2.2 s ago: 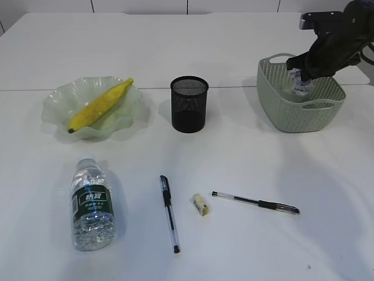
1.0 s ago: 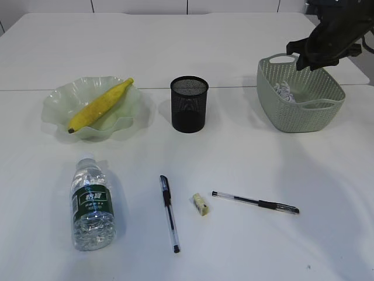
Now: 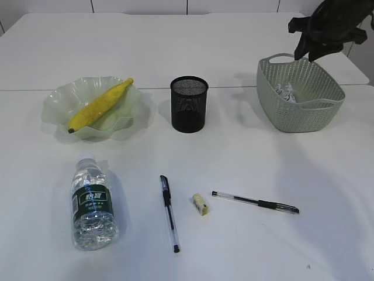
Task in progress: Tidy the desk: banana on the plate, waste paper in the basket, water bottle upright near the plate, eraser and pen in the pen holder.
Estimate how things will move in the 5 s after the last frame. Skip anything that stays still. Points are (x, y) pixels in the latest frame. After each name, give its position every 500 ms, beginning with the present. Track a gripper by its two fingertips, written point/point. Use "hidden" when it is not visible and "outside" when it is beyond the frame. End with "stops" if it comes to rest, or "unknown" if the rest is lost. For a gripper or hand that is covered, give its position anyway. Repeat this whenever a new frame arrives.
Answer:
robot's right gripper: (298, 56)/(309, 58) (314, 30)/(326, 31) outside outside outside outside outside outside outside outside outside

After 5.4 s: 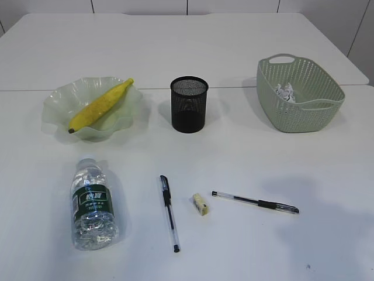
robot's left gripper: outside outside/(13, 50) (29, 101)/(65, 94) (43, 125)/(77, 118) (47, 129)/(81, 121) (54, 145)/(89, 139) (58, 156)/(92, 149) (68, 169)/(101, 162) (70, 173)/(103, 167) (72, 179)/(102, 174) (73, 186)/(102, 181)

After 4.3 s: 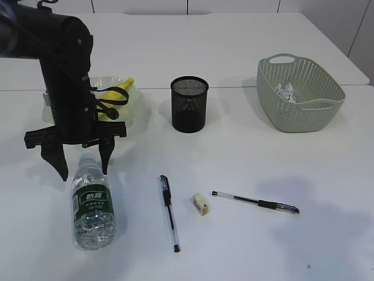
water bottle with green label: (92, 205) (91, 205) (91, 205) (90, 203) (86, 201) (79, 198) (73, 197) (71, 199) (69, 201) (72, 203) (77, 203)
robot's left gripper: (71, 178)/(103, 172) (73, 185)/(102, 180) (73, 186)/(102, 181) (72, 182)/(101, 178) (68, 179)/(96, 176) (61, 176)/(90, 174) (66, 175)/(93, 176) (70, 176)/(93, 179) (72, 177)/(93, 180) (70, 179)/(100, 184) (75, 182)/(106, 185)

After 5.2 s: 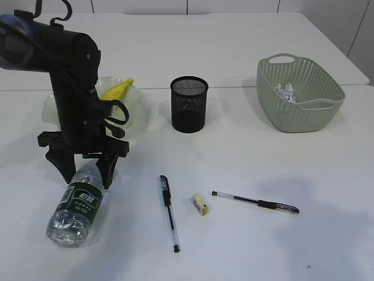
water bottle with green label: (78, 204) (78, 203) (79, 199) (81, 190) (82, 181) (103, 173) (105, 149) (106, 142) (104, 141) (102, 139) (98, 136)
robot's left gripper: (75, 182)/(106, 185) (79, 182)/(102, 185) (82, 180)/(102, 183) (79, 178)/(99, 181) (86, 159)/(105, 162) (107, 149)/(125, 153) (107, 124)/(126, 129) (106, 117)/(125, 121) (101, 118)/(119, 123) (101, 125)/(119, 131) (95, 119)/(113, 127)

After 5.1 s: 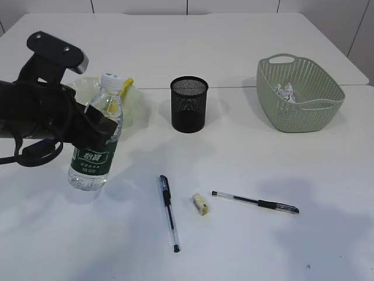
water bottle with green label: (98, 135) (99, 133) (104, 122) (82, 117) (64, 115) (66, 133) (68, 140) (69, 142) stops
robot's left gripper: (94, 117)/(112, 126) (94, 117)/(112, 127) (101, 104)/(119, 113) (65, 102)/(84, 108) (44, 102)/(64, 109) (54, 120)/(72, 124) (57, 135)/(75, 141) stops

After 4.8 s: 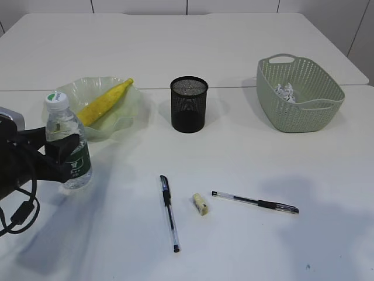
robot's left gripper: (57, 135)/(75, 140) (55, 135)/(73, 141) (57, 133)/(75, 138) (53, 125)/(72, 131) (53, 132)/(71, 137) (57, 129)/(75, 134) (57, 128)/(75, 133) (55, 127)/(75, 133) (53, 128)/(76, 133) (51, 127)/(75, 133) (46, 129)/(73, 135)

